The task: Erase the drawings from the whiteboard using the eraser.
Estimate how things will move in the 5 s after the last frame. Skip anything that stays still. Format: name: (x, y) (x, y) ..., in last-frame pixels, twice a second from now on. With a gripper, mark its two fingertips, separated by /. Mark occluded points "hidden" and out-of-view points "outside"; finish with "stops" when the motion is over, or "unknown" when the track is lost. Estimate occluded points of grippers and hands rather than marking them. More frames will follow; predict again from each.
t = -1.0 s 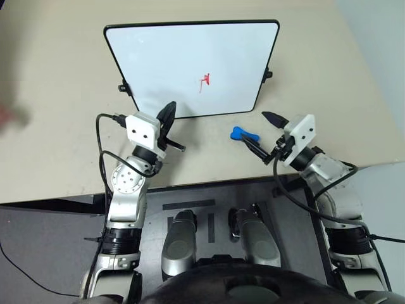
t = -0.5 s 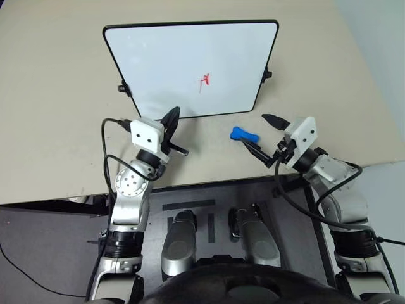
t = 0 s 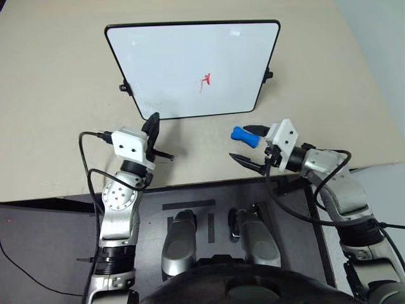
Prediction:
blue bone-shaped eraser: (245, 137) (246, 134) (245, 134) (244, 134) (238, 127) (209, 92) (208, 72) (211, 89) (214, 72) (213, 77) (213, 76)
left gripper: (156, 112)/(159, 113) (163, 110)/(165, 111) (165, 110)/(168, 111) (167, 109)/(170, 110) (168, 109)/(170, 110) (165, 115)/(167, 116) (164, 114)/(166, 115) (166, 111)/(168, 112) stops
right gripper: (229, 154)/(243, 128) (234, 156)/(247, 131) (239, 143)/(246, 131) (240, 136)/(244, 132) (234, 130)/(238, 126) (208, 98)/(209, 93) (206, 79)/(207, 74) (210, 95)/(211, 91) (212, 78)/(213, 73) (212, 83)/(213, 79) (211, 81)/(213, 77)

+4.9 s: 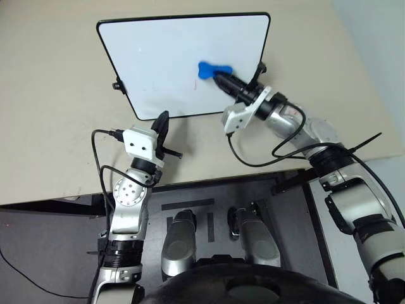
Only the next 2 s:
blue bone-shaped eraser: (215, 71) (205, 96) (202, 87) (223, 104) (240, 135)
right gripper: (213, 77)/(215, 72) (203, 101)/(205, 96) (201, 93)/(202, 88) (221, 110)/(223, 105) (234, 143)/(238, 129)

